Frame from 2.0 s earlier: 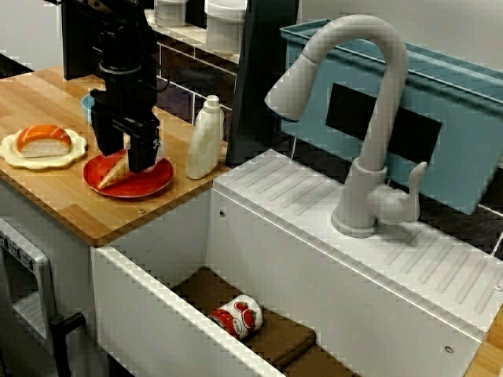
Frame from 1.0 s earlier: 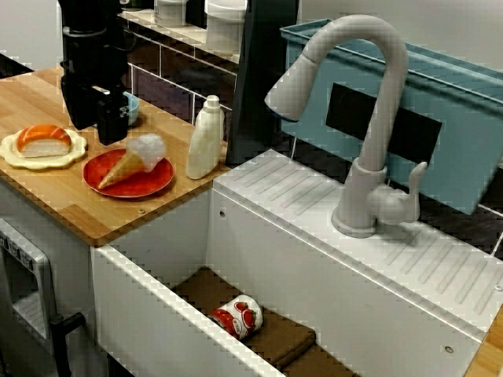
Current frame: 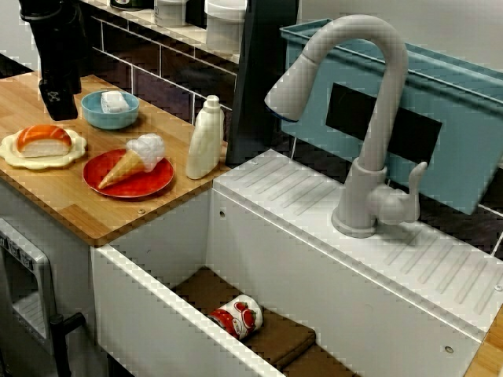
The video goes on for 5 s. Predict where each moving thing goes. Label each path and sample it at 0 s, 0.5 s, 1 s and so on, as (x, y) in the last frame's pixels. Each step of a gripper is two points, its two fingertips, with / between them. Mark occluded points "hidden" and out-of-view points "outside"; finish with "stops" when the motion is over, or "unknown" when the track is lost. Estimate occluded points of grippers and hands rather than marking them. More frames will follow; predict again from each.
salmon sushi: (44, 141) (44, 141) (44, 141) (44, 141) (43, 141) (49, 134) (63, 132) (85, 134) (91, 134) (98, 152) (97, 152)
black robot gripper: (60, 98)/(64, 119) (49, 100)/(50, 123) (43, 112)/(44, 135) (46, 122)/(49, 145) (49, 130)/(56, 152) (54, 126)/(63, 145) (66, 125)/(79, 141) (84, 127)/(103, 141) (90, 127)/(109, 141) (89, 138)/(117, 152) (83, 137)/(115, 151)

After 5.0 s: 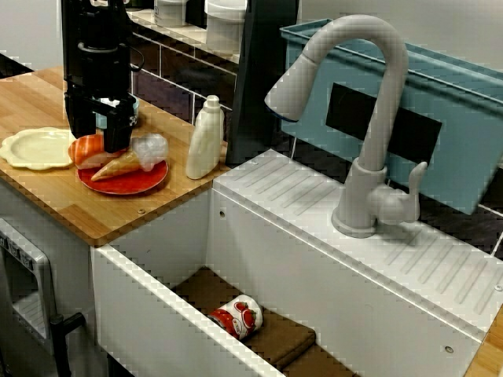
black robot gripper: (83, 137)/(115, 151) (87, 131)/(116, 146) (92, 123)/(119, 139) (109, 120)/(131, 138) (121, 119)/(141, 137) (129, 129)/(151, 147) (132, 132)/(155, 149) (132, 135)/(155, 152) (133, 142)/(155, 158) (134, 146)/(158, 163) (132, 146)/(156, 162)

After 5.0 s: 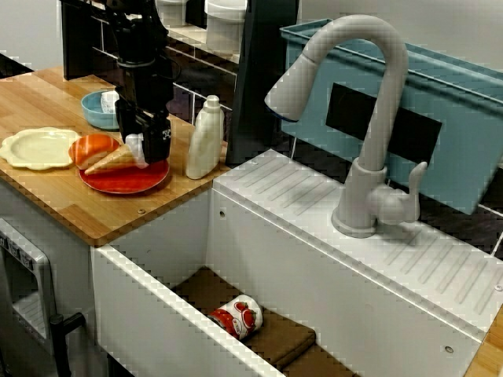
toy ice cream cone: (130, 154) (117, 127) (100, 111) (77, 113) (62, 108) (53, 108) (46, 115) (39, 130) stops
black robot gripper: (132, 146)/(156, 162) (119, 116)/(145, 131) (102, 99)/(128, 113) (83, 104)/(106, 118) (71, 101)/(90, 117) (63, 101)/(81, 117) (56, 108)/(73, 124) (57, 110)/(76, 129) (66, 112)/(86, 131) (77, 110)/(96, 126) (80, 109)/(97, 125)

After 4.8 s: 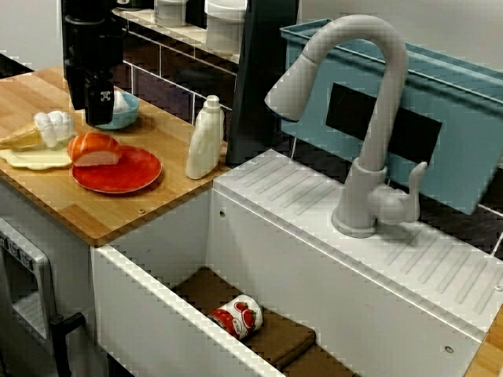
salmon sushi: (94, 149) (94, 149) (94, 149) (94, 149) (94, 149) (94, 149) (94, 148) (96, 143) (98, 138) (123, 141) (148, 146)
black robot gripper: (80, 108)/(99, 124) (80, 110)/(96, 128) (81, 115)/(97, 134) (83, 121)/(99, 140) (90, 126)/(106, 146) (88, 135)/(105, 155) (86, 140)/(103, 156) (88, 134)/(105, 150) (90, 128)/(107, 145) (114, 131)/(133, 146) (138, 137)/(158, 153)

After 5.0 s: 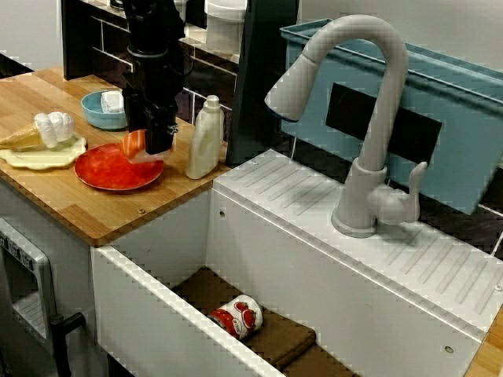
salmon sushi: (148, 146) (142, 154) stops
black robot gripper: (138, 137)/(158, 153) (130, 140)/(151, 158) (125, 128)/(148, 144) (123, 113)/(148, 126) (128, 109)/(156, 122) (133, 106)/(167, 119) (141, 104)/(180, 117) (153, 101)/(196, 112) (177, 108)/(219, 118) (191, 124)/(232, 133) (182, 128)/(219, 136)

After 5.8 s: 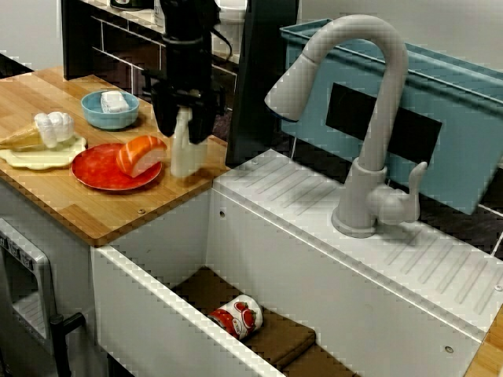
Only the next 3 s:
cream plastic bottle: (189, 139) (157, 107) (121, 81) (93, 64) (77, 68) (68, 64) (62, 60)
black robot gripper: (167, 134)/(197, 142) (133, 103)/(164, 109) (96, 76)/(126, 80) (66, 60)/(96, 65) (53, 64)/(79, 70) (45, 62)/(71, 66) (39, 60)/(64, 64)

